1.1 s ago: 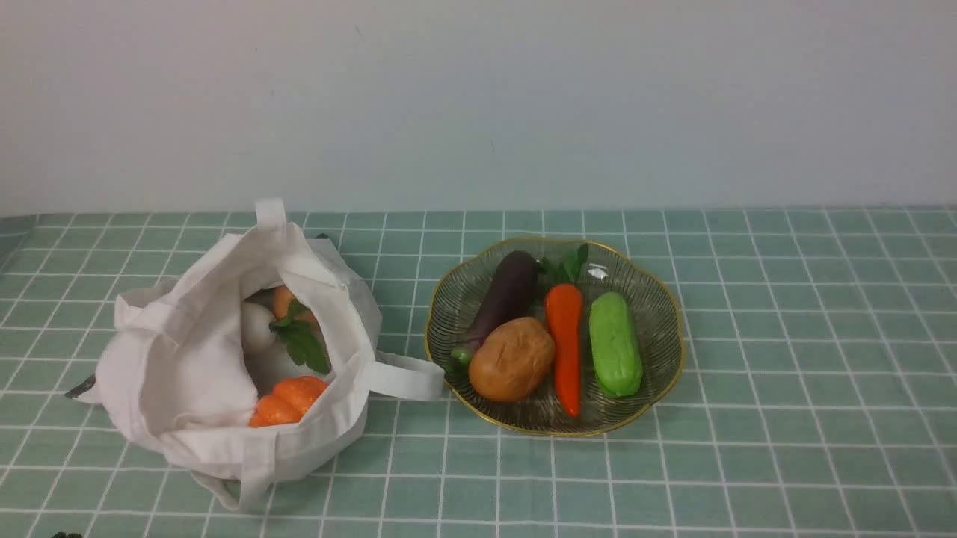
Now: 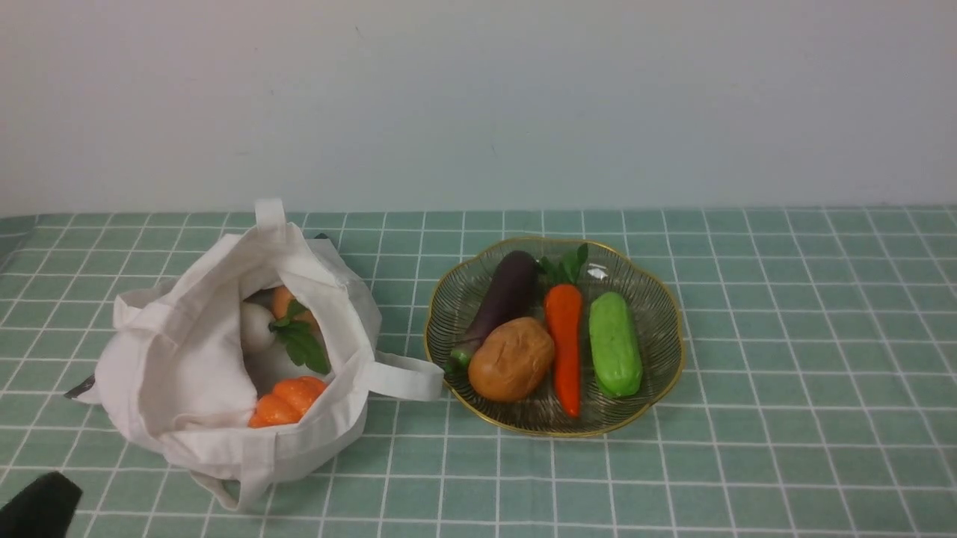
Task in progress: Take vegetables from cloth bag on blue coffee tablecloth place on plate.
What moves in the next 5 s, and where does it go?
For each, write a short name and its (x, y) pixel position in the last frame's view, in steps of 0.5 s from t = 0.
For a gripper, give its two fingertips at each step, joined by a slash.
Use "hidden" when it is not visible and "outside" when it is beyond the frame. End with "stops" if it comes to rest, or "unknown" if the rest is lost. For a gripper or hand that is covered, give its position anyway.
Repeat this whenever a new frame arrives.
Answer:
orange pumpkin: (293, 412) (293, 412) (293, 412) (293, 412) (293, 412) (293, 411) (293, 410) (317, 370) (357, 304) (483, 296) (582, 351)
robot's left gripper: (67, 493)/(67, 493) (24, 345)/(24, 345) (211, 364)/(211, 364) (250, 348)/(280, 362) (257, 356)/(316, 381) (264, 355)/(322, 378) (279, 373)/(334, 403) (267, 392)/(310, 411) (259, 266)/(309, 285) (499, 236)/(548, 258) (557, 298)/(619, 325)

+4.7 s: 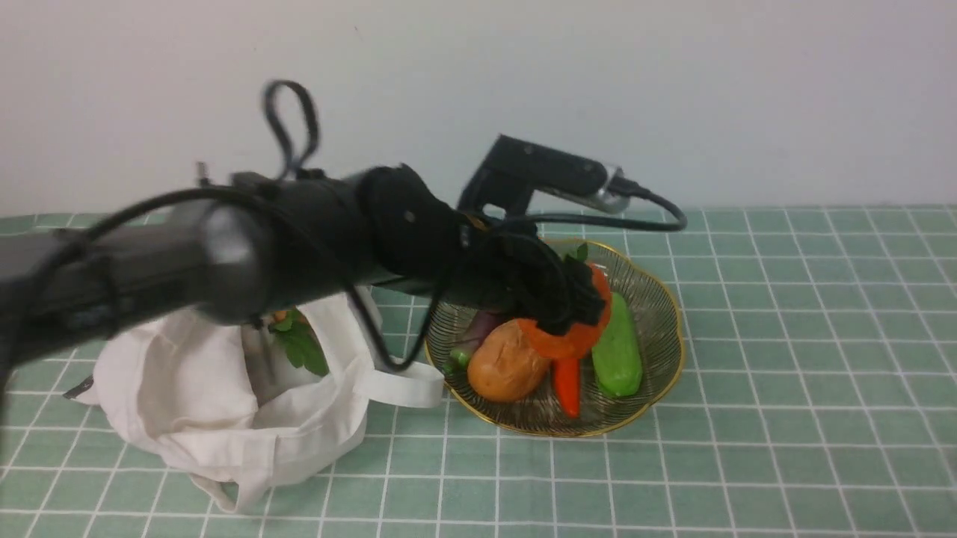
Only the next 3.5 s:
orange pumpkin: (564, 312) (594, 377) (606, 383) stops
robot's left gripper: (543, 279)/(590, 300) (562, 279)/(629, 309) (386, 82)/(393, 84) outside outside outside (45, 526)/(45, 526) outside

